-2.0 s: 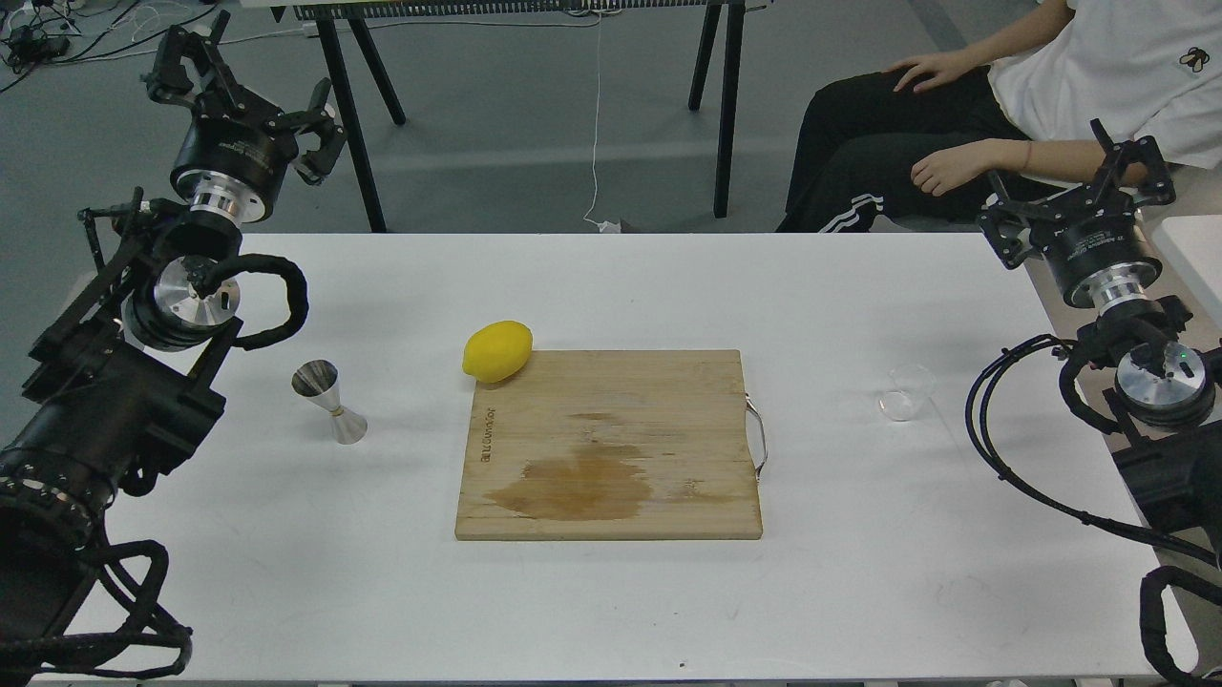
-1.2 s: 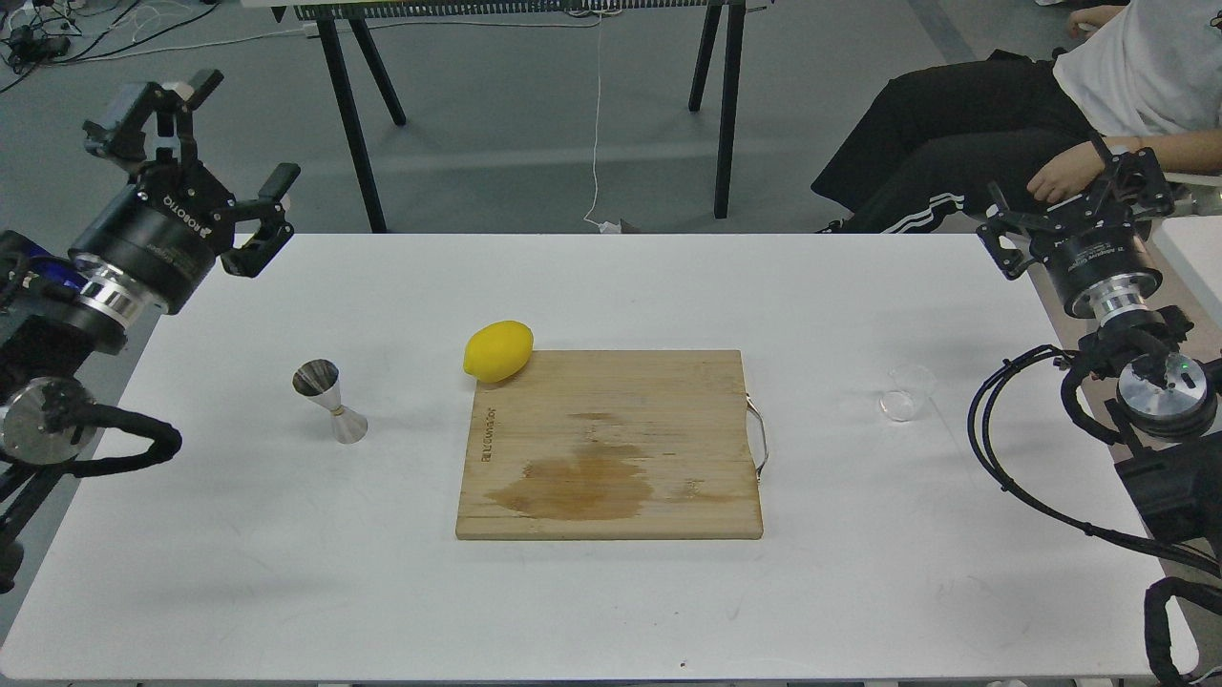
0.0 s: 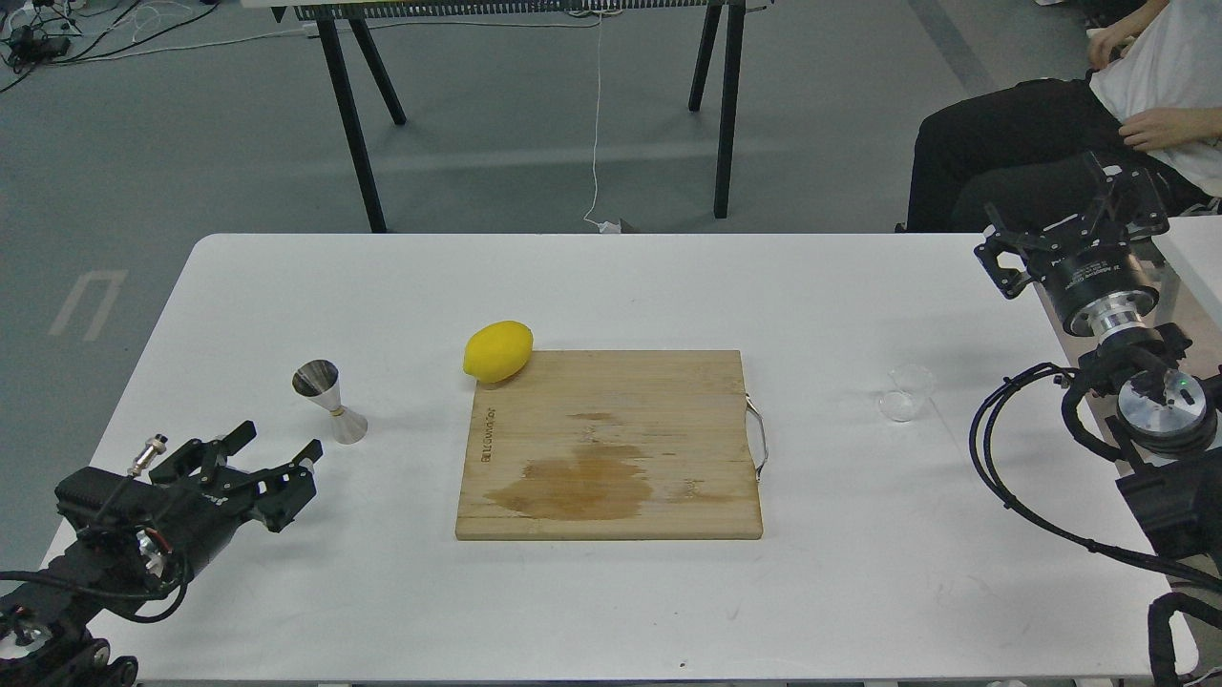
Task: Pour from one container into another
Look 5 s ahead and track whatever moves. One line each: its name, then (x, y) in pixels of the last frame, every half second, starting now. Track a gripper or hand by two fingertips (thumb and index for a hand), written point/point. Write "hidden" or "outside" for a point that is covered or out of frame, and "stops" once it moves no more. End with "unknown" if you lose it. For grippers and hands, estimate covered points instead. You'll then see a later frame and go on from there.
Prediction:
steel jigger: (330, 401) (330, 401) (323, 399) (441, 375) (591, 347) (626, 361) (634, 379) (637, 392) stops
hand (in image) of seated person on the left: (1107, 65)/(1092, 67) (1094, 63)/(1077, 69) (1085, 71)/(1066, 74) (1052, 84)/(1023, 85) (1003, 101)/(962, 100) (968, 115)/(934, 114) (953, 123)/(926, 123) (953, 130)/(927, 132) (949, 132)/(927, 135) stops
hand (in image) of seated person on the right: (1127, 124)/(1121, 135) (1201, 141)/(1195, 158) outside outside (1048, 143)/(1054, 158) (1053, 143)/(1056, 159) (1046, 151)/(1050, 166) stops
robot's left gripper: (305, 445)/(243, 427) (360, 417)/(307, 404) (335, 397)/(322, 394) (359, 316)/(351, 314) (565, 301)/(559, 297) (634, 376)/(626, 370) (647, 390)/(620, 364) (661, 394)/(622, 356) (639, 368)/(585, 317) (577, 165)/(520, 173) (279, 62)/(352, 133)
robot's right gripper: (1081, 164)/(991, 208) (1089, 161)/(997, 205) (1088, 163)/(997, 207) (1092, 162)/(1000, 206) (1105, 169)/(1013, 213) (1114, 171)/(1022, 216) (1115, 169)/(1022, 214) (1116, 169)/(1024, 214) (1120, 168)/(1027, 213) (1154, 185)/(1059, 232) (1161, 273)/(1064, 301)

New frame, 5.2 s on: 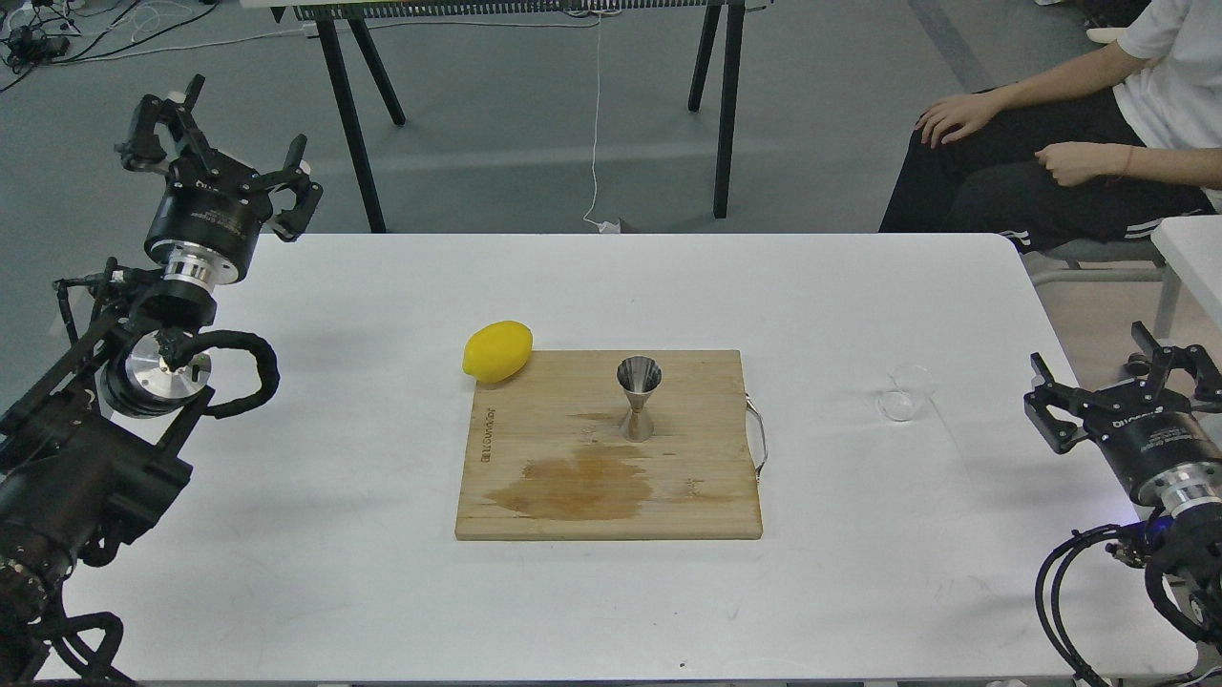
small clear glass cup: (905, 393) (905, 393) (905, 393) (905, 393) (900, 392) (886, 361) (824, 309) (723, 294) (676, 317) (675, 324) (670, 326)
robot's left gripper: (214, 100)/(303, 154) (211, 108)/(300, 160) (203, 109)/(292, 161) (202, 111)/(291, 164) (200, 112)/(289, 164) (172, 105)/(264, 158) stops
robot's right gripper: (1129, 337)/(1036, 362) (1013, 418)/(935, 439) (983, 392)/(909, 413) (956, 399)/(886, 416) (906, 396)/(866, 405) (892, 381)/(862, 389) (845, 268)/(820, 293) (707, 275)/(697, 310) (680, 294)/(676, 328) (678, 295)/(680, 327) (664, 293)/(669, 323)

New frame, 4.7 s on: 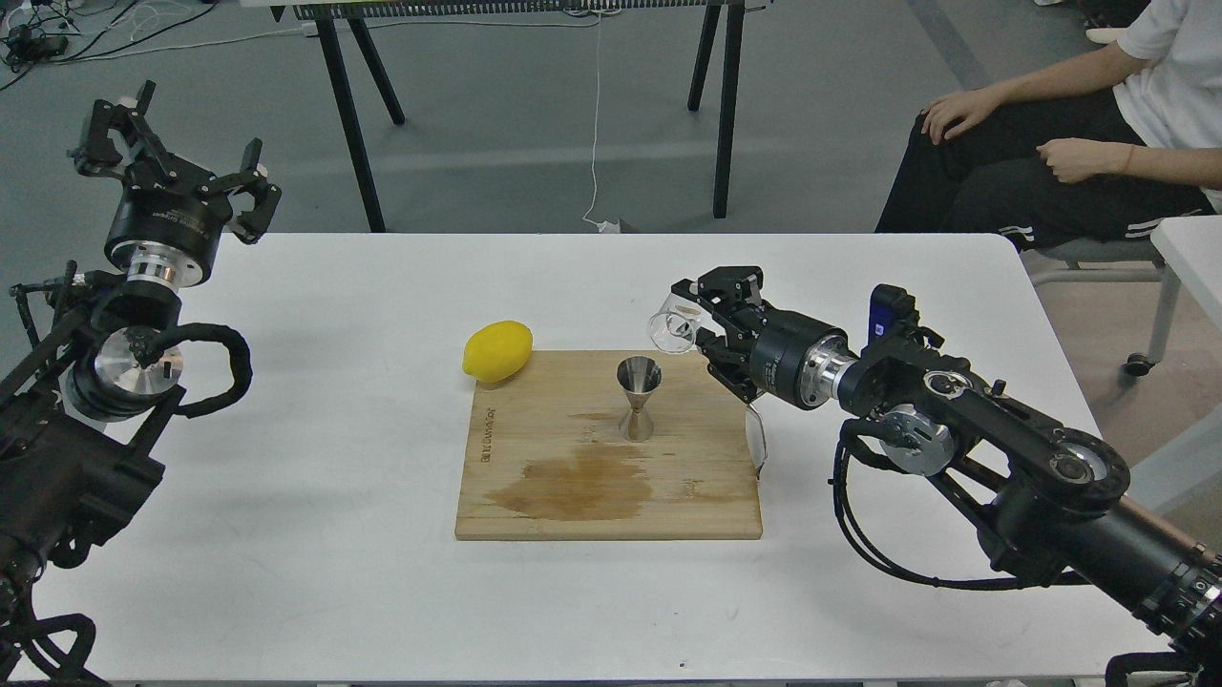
small clear glass cup: (676, 324) (665, 328) (653, 332) (649, 331) (652, 327) (650, 320) (649, 316) (687, 307) (779, 296) (884, 343) (906, 383)
hand (in image) of seated person on the left: (949, 135)/(934, 139) (948, 135)/(933, 139) (947, 135)/(932, 139) (949, 135)/(933, 141) (946, 135)/(930, 141) (948, 137)/(933, 141) (949, 137)/(934, 141) (958, 133)/(938, 132) (984, 129)/(953, 115) (962, 145)/(929, 129) (962, 140)/(928, 126)
hand (in image) of seated person on the right: (1037, 153)/(1046, 166) (1038, 150)/(1046, 165) (1038, 148)/(1046, 163) (1036, 153)/(1045, 167) (1036, 150)/(1046, 165) (1037, 150)/(1046, 166) (1037, 151)/(1046, 166) (1038, 161)/(1039, 179) (1046, 181)/(1026, 212) (1040, 184)/(1029, 223) (1044, 190)/(1034, 232)
robot's right gripper: (678, 296)/(682, 327) (633, 306)/(640, 336) (646, 305)/(656, 333) (647, 303)/(658, 328) (651, 299)/(663, 323) (646, 295)/(662, 315) (637, 293)/(657, 305) (651, 290)/(669, 306) (801, 272)/(791, 304) (908, 345)/(879, 362) (925, 380)/(880, 398)

